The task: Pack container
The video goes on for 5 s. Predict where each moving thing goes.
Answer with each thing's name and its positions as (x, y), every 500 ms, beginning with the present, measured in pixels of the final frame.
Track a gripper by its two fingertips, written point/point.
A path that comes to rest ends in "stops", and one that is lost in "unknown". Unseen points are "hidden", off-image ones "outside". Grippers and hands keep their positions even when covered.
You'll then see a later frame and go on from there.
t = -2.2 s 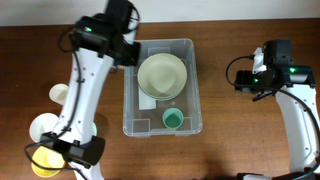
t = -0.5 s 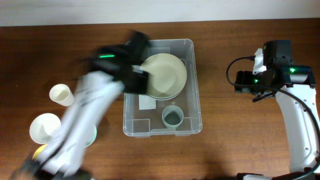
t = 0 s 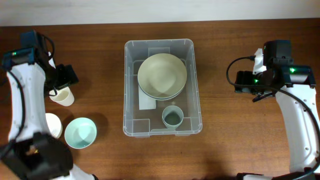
cream cup: (62, 95) (62, 95) (65, 96) hidden hidden (172, 116) stops
mint green bowl: (81, 133) (81, 133) (81, 133) (81, 133) (81, 133) (81, 133) (81, 133) (81, 133) (80, 133) (85, 117) (110, 93)
robot's left gripper: (49, 94)/(74, 82) (63, 94)/(80, 87) (73, 90)/(74, 90) (138, 73)/(138, 73) (178, 106)/(179, 106) (175, 111)/(185, 115) (123, 87)/(142, 89) (76, 116)/(97, 105) (87, 129)/(101, 121) (94, 118)/(94, 118) (128, 80)/(128, 80)

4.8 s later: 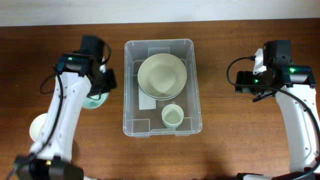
mint green bowl: (93, 94) (130, 94) (141, 111) (147, 114) stops
small white bowl: (46, 128) (46, 128) (46, 128) (46, 128) (46, 128) (46, 128) (46, 128) (48, 126) (76, 91) (134, 90) (145, 102)
yellow bowl: (49, 160) (49, 160) (49, 160) (49, 160) (49, 160) (49, 160) (49, 160) (52, 167) (55, 168) hidden (56, 168)
robot's left gripper: (107, 89)/(107, 89) (151, 92)/(151, 92) (160, 117)/(160, 117) (156, 118)/(163, 119) (136, 94)/(149, 95) (50, 97)/(70, 86) (48, 126)/(63, 113) (62, 122)/(62, 122) (83, 82)/(83, 82) (149, 89)/(149, 89) (158, 104)/(160, 104)

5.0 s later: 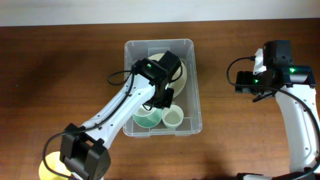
small white bowl: (145, 102) (147, 110) (147, 112) stops
yellow bowl: (56, 168) hidden (56, 168) (56, 168) (56, 168) (56, 168) (61, 165) (75, 120) (114, 88) (142, 98) (147, 110)
robot's left gripper: (158, 104)/(160, 104) (141, 100)/(153, 102) (68, 118)/(87, 104) (65, 158)/(81, 135) (66, 161)/(75, 143) (68, 157)/(74, 146) (72, 151)/(72, 151) (80, 114)/(80, 114) (138, 84)/(138, 84) (157, 100)/(157, 100) (148, 100)/(167, 103)

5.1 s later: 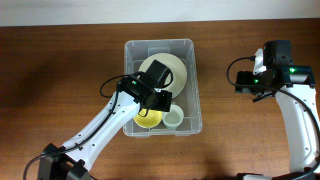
robot's left gripper: (148, 100)/(167, 103) (148, 100)/(166, 103) (117, 74)/(137, 72) (73, 68)/(99, 58) (80, 55)/(107, 55) (83, 75)/(108, 74) (80, 98)/(107, 97) (79, 115)/(107, 113) stops
robot's right gripper: (236, 85)/(258, 88) (236, 85)/(258, 88) (234, 75)/(256, 77) (214, 51)/(241, 50) (215, 49)/(242, 49) (217, 59)/(243, 59) (222, 88)/(249, 89) (225, 106)/(252, 108) (222, 108)/(248, 110) (219, 102)/(245, 103) (230, 108)/(260, 106)

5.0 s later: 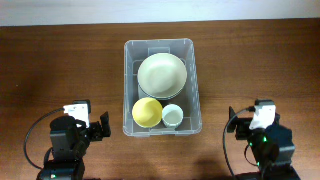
robot's left gripper: (79, 116)/(107, 114) (79, 116)/(107, 114) (79, 116)/(107, 114) (79, 116)/(107, 114) (79, 116)/(107, 114) (79, 116)/(107, 114) (78, 120)/(107, 118) (75, 119)/(105, 118) (73, 110)/(104, 110) (78, 113)/(107, 115) (79, 114)/(107, 115)
robot's right gripper: (230, 108)/(260, 106) (231, 108)/(260, 107) (234, 104)/(264, 104) (226, 110)/(253, 108) stops

